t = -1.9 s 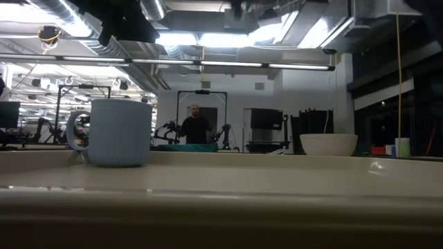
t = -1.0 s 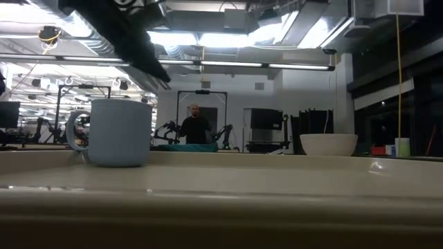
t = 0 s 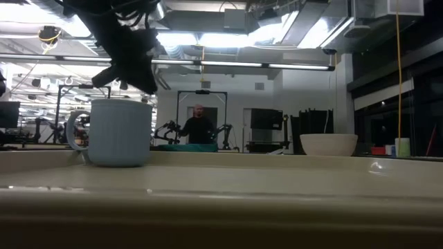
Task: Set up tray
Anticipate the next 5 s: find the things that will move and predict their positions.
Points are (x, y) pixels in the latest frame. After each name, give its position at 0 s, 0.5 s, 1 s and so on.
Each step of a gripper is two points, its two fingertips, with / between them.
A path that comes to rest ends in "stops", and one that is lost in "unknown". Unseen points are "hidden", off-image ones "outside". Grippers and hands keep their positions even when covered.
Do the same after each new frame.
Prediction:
robot's left gripper: (155, 92)/(152, 95) (143, 125)/(138, 127) (148, 125)/(144, 127) (171, 95)/(169, 97) (193, 100)/(190, 97) (203, 107)/(200, 100) (205, 121)/(202, 112) (206, 138)/(203, 131) (206, 143)/(203, 138) (202, 144)/(200, 137) (197, 153)/(194, 145)

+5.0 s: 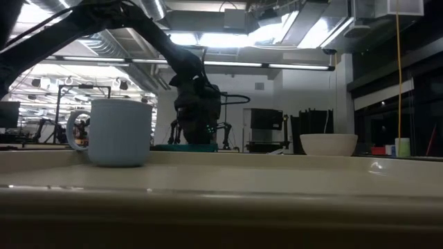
teal cloth: (186, 147) (182, 147) (180, 146) (193, 136) (215, 110) (219, 59) (201, 14) (180, 5) hidden hidden hidden
robot's left gripper: (197, 153)/(194, 145) (197, 153)/(193, 145) (193, 150)/(193, 150) (206, 128)/(206, 128) (234, 81)/(234, 81) (224, 31)/(224, 31) outside outside outside outside outside

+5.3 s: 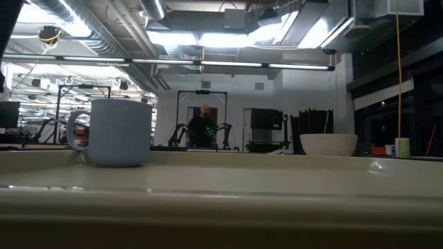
teal cloth: hidden hidden hidden (239, 12) (263, 31) (328, 43) (406, 39) (386, 47) (380, 45) (373, 43) (368, 44)
robot's right gripper: outside outside outside outside outside/(258, 0) (312, 3)/(312, 4) outside outside outside outside outside

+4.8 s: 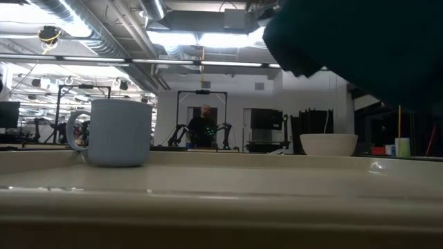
teal cloth: (370, 42) (377, 53) (392, 68) (208, 10) (379, 115) (391, 142) (357, 131) (328, 126) (367, 176) (367, 168) (367, 163)
light blue mug: (116, 133) (116, 133) (116, 133) (116, 133) (116, 133) (116, 133) (116, 133) (116, 133) (115, 133) (108, 132) (103, 132)
robot's left gripper: outside outside (152, 7)/(152, 7) outside outside (140, 1)/(140, 0) (141, 3)/(141, 3) outside outside stops
robot's right gripper: outside outside outside outside (354, 55)/(355, 56) (427, 102)/(428, 103) (345, 74)/(346, 75) (375, 165)/(376, 166) outside (407, 187)/(408, 188) (373, 156)/(374, 157)

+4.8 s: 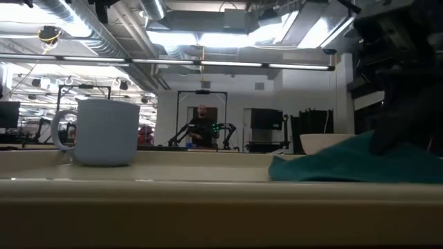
teal cloth: (367, 163) (367, 165) (367, 167) (363, 168) (357, 169) (350, 170) (347, 171) (347, 171) (346, 172) (341, 172) (336, 172)
robot's right gripper: (373, 154)/(374, 155) (369, 152)/(379, 162) (366, 149)/(381, 164) (353, 132)/(367, 144) (344, 99)/(356, 116) (311, 74)/(312, 75) (344, 119)/(344, 119) (362, 153)/(362, 153) (369, 174)/(369, 174) (353, 173)/(353, 173) (305, 98)/(309, 105)

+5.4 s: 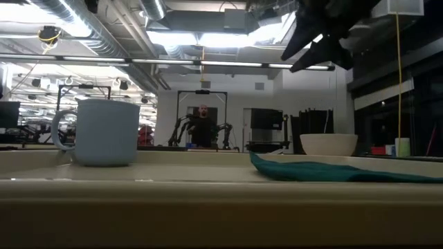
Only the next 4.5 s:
robot's left gripper: outside (117, 11)/(117, 4) (119, 16)/(119, 6) (125, 7)/outside (125, 8)/outside (125, 8)/outside (125, 8)/outside (125, 8)/outside (123, 4)/outside (113, 74)/(105, 74)
robot's right gripper: (283, 61)/(291, 72) (274, 71)/(285, 83) (271, 74)/(283, 87) (245, 76)/(256, 91) (226, 38)/(235, 55) (196, 71)/(207, 83) (182, 115)/(194, 126) (180, 114)/(192, 126) outside outside

